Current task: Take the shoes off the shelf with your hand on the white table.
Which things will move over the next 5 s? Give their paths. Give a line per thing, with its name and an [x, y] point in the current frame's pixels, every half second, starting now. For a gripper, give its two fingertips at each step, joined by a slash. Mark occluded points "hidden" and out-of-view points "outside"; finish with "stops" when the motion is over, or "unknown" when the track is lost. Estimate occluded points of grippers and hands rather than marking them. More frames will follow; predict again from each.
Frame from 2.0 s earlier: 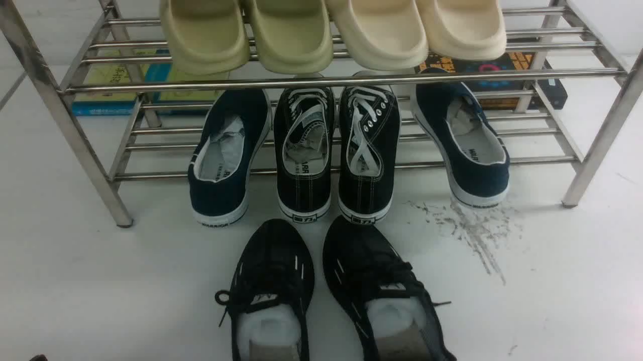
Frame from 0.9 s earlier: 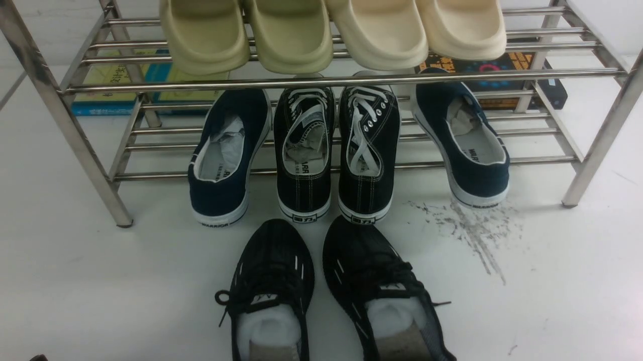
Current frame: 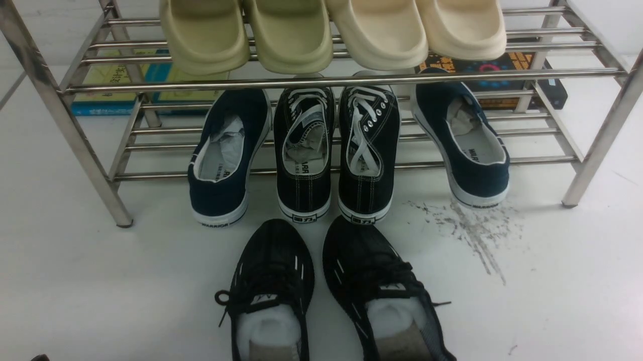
navy slip-on shoe: [462, 139] [462, 139] [462, 139] [462, 139] [462, 139] [462, 139] [477, 162] [515, 219] [553, 275] [561, 292] [557, 281]
robot's left gripper: outside [69, 358]/[70, 343] [44, 332]/[41, 317] [40, 322]/[42, 319] [56, 320]/[59, 319] [48, 326]/[61, 318] [46, 327]/[62, 317] [36, 328]/[55, 318] [36, 319]/[56, 308] [35, 313]/[57, 301] [35, 313]/[58, 300]
robot's right gripper: outside outside outside [563, 213]/[566, 213] [433, 155]/[457, 145] [408, 145]/[439, 134] [417, 153]/[431, 149] [490, 164]/[494, 163] [538, 289]/[542, 288] [515, 305]/[518, 305] [508, 299]/[512, 299]

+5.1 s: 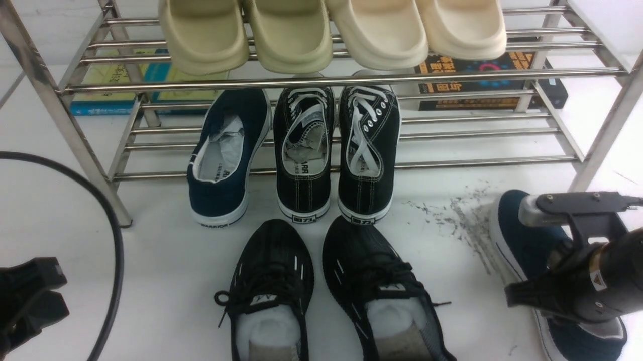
navy slip-on shoe: [228, 156] [228, 156] [228, 156] [228, 156] [231, 154] [235, 147] [198, 161] [246, 197] [371, 238] [463, 240] [487, 246]
robot's left gripper: [34, 313]/[58, 300] [33, 260]/[59, 249] [136, 185]/[174, 171] [177, 176]/[212, 165] [189, 180]/[222, 170] [220, 176]/[230, 175] [181, 181]/[184, 180] [151, 227]/[155, 226] [344, 304]/[350, 302] [461, 307]/[471, 305] [492, 309]/[502, 308]
robot's right gripper: [503, 302]/[511, 302] [487, 318]/[532, 316] [510, 265]/[561, 259] [505, 254]/[557, 249] [503, 248]/[553, 243] [502, 247]/[553, 242] [505, 247]/[551, 243] [546, 238]/[558, 237] outside outside outside

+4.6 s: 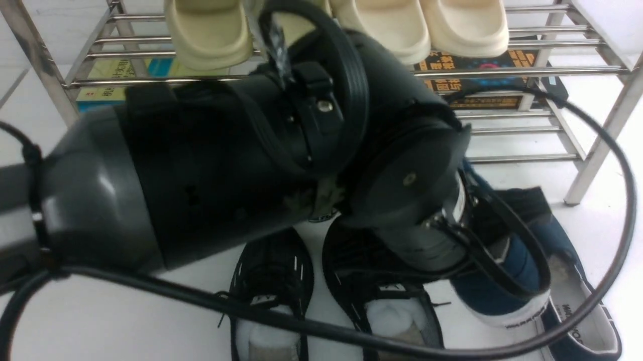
navy slip-on shoe: [482, 233] [489, 251] [497, 262] [491, 247] [488, 243] [491, 272] [484, 284] stops
robot's left gripper: [465, 285]/[476, 282] [482, 320]/[492, 319] [500, 301]/[512, 300] [477, 280]/[489, 277] [493, 291]/[509, 287] [468, 284]/[488, 277] [492, 288]/[515, 279] [499, 287]/[529, 282] [366, 183]/[366, 183] [327, 140]/[327, 140] [328, 137]/[329, 137]

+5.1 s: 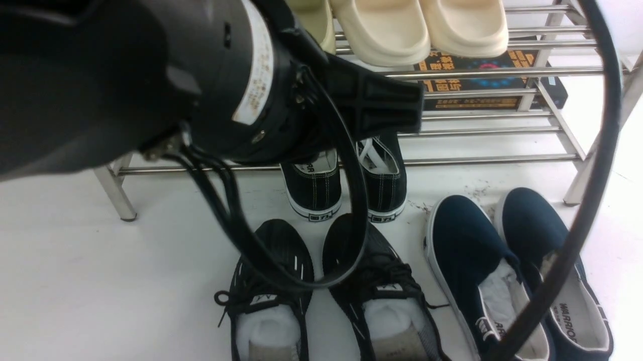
robot's left gripper: [326, 134]/[328, 134] [324, 129]/[327, 130] [296, 69]/[298, 70] [177, 85]/[179, 85] [55, 78]/[57, 78] [90, 358]/[91, 359] [186, 347]/[188, 348] [152, 284]/[156, 285] [84, 336]/[89, 336] outside outside

